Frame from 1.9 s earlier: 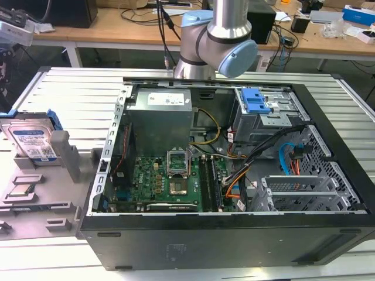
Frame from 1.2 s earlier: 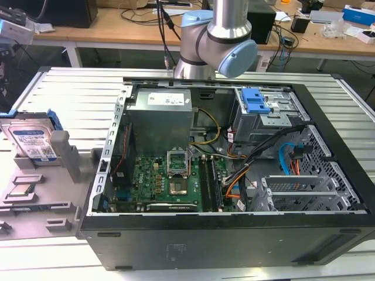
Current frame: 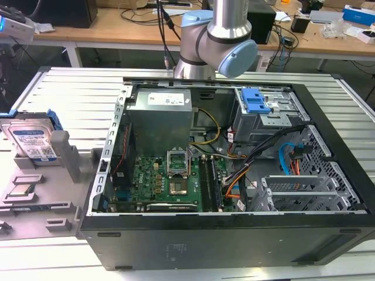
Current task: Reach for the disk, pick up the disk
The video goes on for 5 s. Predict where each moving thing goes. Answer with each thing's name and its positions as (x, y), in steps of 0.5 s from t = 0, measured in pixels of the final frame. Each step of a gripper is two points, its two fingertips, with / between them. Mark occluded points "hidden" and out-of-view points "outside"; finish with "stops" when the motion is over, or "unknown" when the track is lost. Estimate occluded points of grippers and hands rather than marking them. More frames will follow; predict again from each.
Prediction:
black two-finger gripper: (9, 109)/(0, 118) (9, 109)/(0, 118) (9, 108)/(0, 118) (9, 106)/(0, 119) (11, 106)/(1, 120) (13, 106)/(2, 121) (16, 107)/(5, 122) (19, 110)/(8, 125) (21, 114)/(11, 130) (23, 119)/(14, 135) (24, 123)/(16, 137)

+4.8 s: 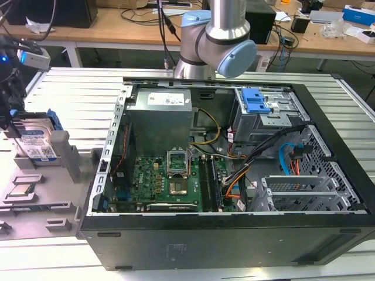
hard disk in blue caddy: (35, 138) (35, 138) (35, 138) (35, 138) (35, 138) (35, 138) (34, 136) (33, 133) (32, 131) (30, 128) (29, 123)
black two-finger gripper: (25, 122)/(16, 138) (23, 125)/(17, 137) (22, 128)/(18, 137) (21, 130)/(18, 136) (21, 130)/(19, 136) (21, 130)/(19, 136) (20, 129)/(18, 135) (18, 126)/(16, 133) (17, 123)/(14, 130) (15, 121)/(12, 127) (12, 115)/(9, 122)

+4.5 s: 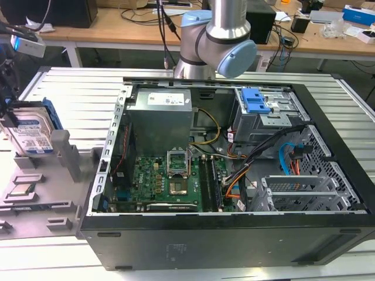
hard disk in blue caddy: (30, 128) (29, 123) (27, 119) (25, 114) (23, 111) (21, 105) (18, 101) (16, 96) (14, 92) (13, 87) (11, 81)
black two-finger gripper: (15, 121)/(12, 127) (12, 115)/(9, 122) (9, 110)/(6, 116) (6, 104)/(3, 111) (4, 100)/(1, 106) (1, 94)/(0, 100) outside outside outside outside outside

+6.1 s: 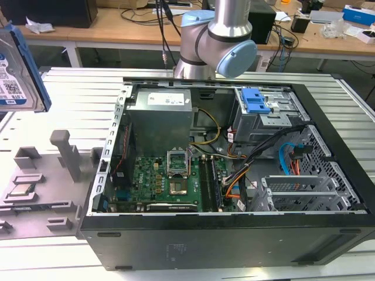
hard disk in blue caddy: (8, 70) (6, 61) (4, 53) (3, 46) (2, 41) (1, 35) (1, 33) (1, 31) (4, 31) (8, 31) (18, 32)

